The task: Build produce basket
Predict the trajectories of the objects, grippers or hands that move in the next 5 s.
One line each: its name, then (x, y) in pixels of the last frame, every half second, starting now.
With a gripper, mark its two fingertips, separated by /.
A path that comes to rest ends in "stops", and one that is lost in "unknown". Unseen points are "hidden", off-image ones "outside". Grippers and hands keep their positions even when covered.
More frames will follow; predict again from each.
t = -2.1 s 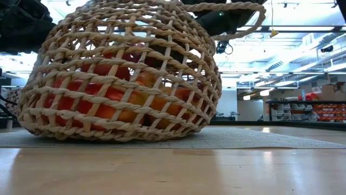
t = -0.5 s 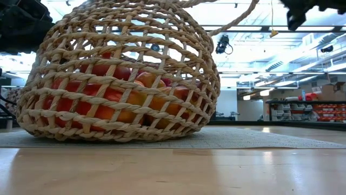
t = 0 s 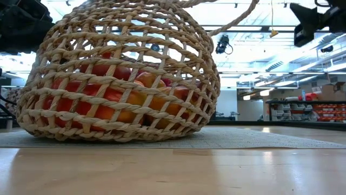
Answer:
right gripper: (290, 5)/(296, 4) (283, 19)/(285, 18) stops

